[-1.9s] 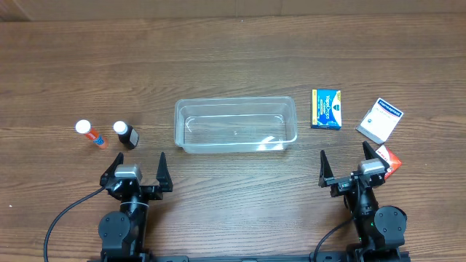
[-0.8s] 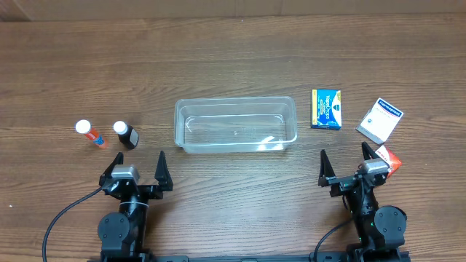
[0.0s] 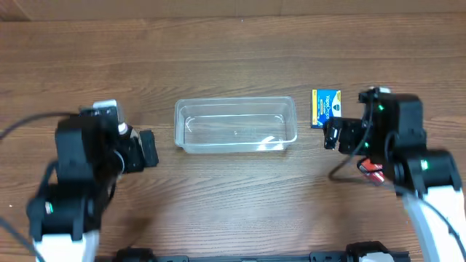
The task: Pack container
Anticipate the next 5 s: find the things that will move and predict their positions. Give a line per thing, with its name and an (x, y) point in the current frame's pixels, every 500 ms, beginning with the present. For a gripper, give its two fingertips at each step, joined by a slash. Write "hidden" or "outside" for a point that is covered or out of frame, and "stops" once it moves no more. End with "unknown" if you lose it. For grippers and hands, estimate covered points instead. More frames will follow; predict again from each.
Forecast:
dark bottle with white cap: (127, 135) (127, 135) (127, 135) (127, 135) (132, 138) (184, 103) (191, 119) stops
robot's left gripper: (107, 142)/(153, 136) (81, 137)/(126, 125) (103, 128)/(138, 122) (120, 131)/(136, 128) (125, 130)/(135, 129) (180, 94)/(190, 95) (187, 111)/(196, 110) (188, 111)/(197, 109) (184, 116)/(200, 115) (132, 107)/(176, 101) (44, 170)/(93, 139)
robot's right gripper: (324, 127)/(365, 129) (338, 124)/(378, 133) stops

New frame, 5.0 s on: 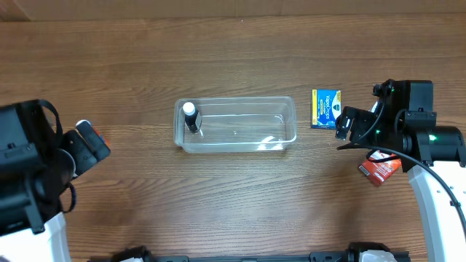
orange tube with white cap: (92, 134) (92, 134) (92, 134) (92, 134) (95, 135) (130, 110) (164, 109) (184, 130) stops
robot's left gripper: (44, 170)/(93, 139) (54, 151)/(92, 126) (67, 138)/(93, 122) (85, 129)/(102, 120) (85, 133)/(98, 127) (87, 131)/(98, 126) (169, 110)/(181, 109) (183, 131)/(193, 131) (181, 133)/(199, 132) (173, 124)/(202, 122) (92, 107)/(142, 93)
robot's right gripper: (337, 123)/(377, 131) (337, 123)/(377, 131) (335, 123)/(374, 132) (335, 123)/(374, 132) (335, 123)/(374, 132) (335, 123)/(374, 132) (335, 124)/(374, 132) (335, 124)/(374, 132) (335, 124)/(374, 132) (335, 124)/(374, 132) (355, 85)/(401, 93)

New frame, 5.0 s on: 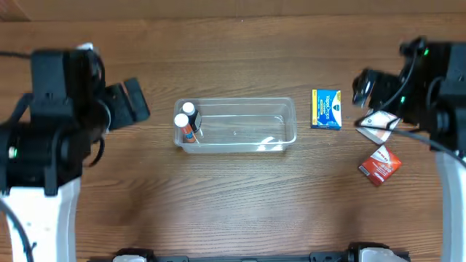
blue and yellow VapoDrops box: (326, 109) (326, 109) (326, 109) (326, 110) (300, 107) (272, 110) (268, 121) (263, 124) (258, 127) stops
robot's left gripper: (92, 107)/(142, 93) (100, 134)/(139, 118) (102, 133)/(140, 118) (102, 133)/(140, 118) (102, 133)/(140, 118) (103, 136)/(141, 121) stops
robot's right gripper: (355, 85)/(401, 93) (314, 95)/(349, 97) (309, 115)/(341, 116) (312, 113)/(338, 114) (321, 103)/(351, 105) (252, 120)/(281, 118) (253, 124)/(283, 123) (267, 102)/(305, 101) (385, 95)/(422, 115) (364, 119)/(396, 136) (367, 125)/(391, 138)

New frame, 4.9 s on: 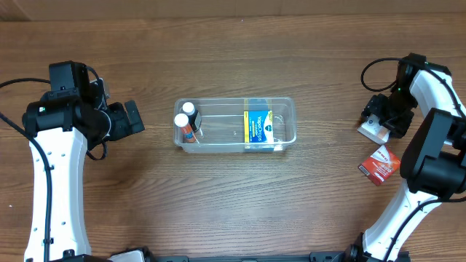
blue and yellow VapoDrops box: (258, 127) (258, 127) (258, 127) (258, 127) (258, 127) (258, 127) (261, 127) (264, 128) (268, 129) stops
white Hansaplast box: (380, 122) (353, 82) (245, 112) (237, 122) (232, 126) (230, 127) (232, 128) (236, 129) (239, 130) stops
robot's right gripper: (367, 123)/(391, 135) (335, 88)/(367, 95) (232, 124)/(260, 120) (221, 133)/(247, 132) (214, 134)/(247, 133) (213, 137)/(220, 135) (208, 140)/(215, 137) (217, 142)/(224, 139) (371, 70)/(414, 88) (376, 149)/(405, 175) (372, 160)/(393, 178)

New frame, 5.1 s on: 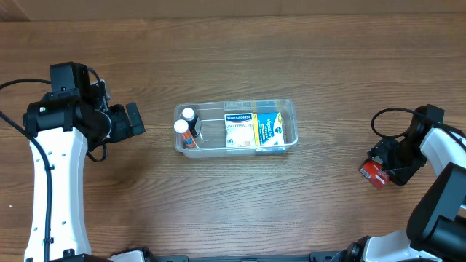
small red box: (381, 168) (300, 133) (232, 109) (218, 132) (216, 133) (214, 134) stops
robot's left gripper: (104, 139)/(143, 124) (104, 139)/(143, 125) (104, 140)/(143, 125) (104, 140)/(143, 125) (104, 140)/(143, 125) (104, 140)/(143, 125) (104, 141)/(143, 126) (134, 121)/(173, 116) (117, 168)/(162, 168) (121, 190)/(164, 186) (121, 190)/(164, 187)
robot's right gripper: (372, 160)/(392, 178) (356, 117)/(381, 130) (214, 113)/(240, 112) (206, 133)/(230, 133) (201, 136)/(231, 135) (218, 136)/(218, 136) (226, 143)/(226, 143) (312, 66)/(351, 74) (324, 140)/(365, 146) (325, 166)/(365, 170) (317, 152)/(360, 140)

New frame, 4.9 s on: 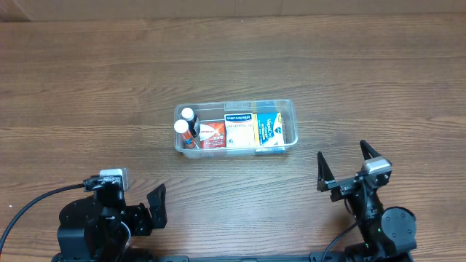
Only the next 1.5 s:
robot's left gripper: (121, 190)/(164, 187) (121, 190)/(164, 187) (117, 191)/(161, 186) (112, 150)/(156, 149)

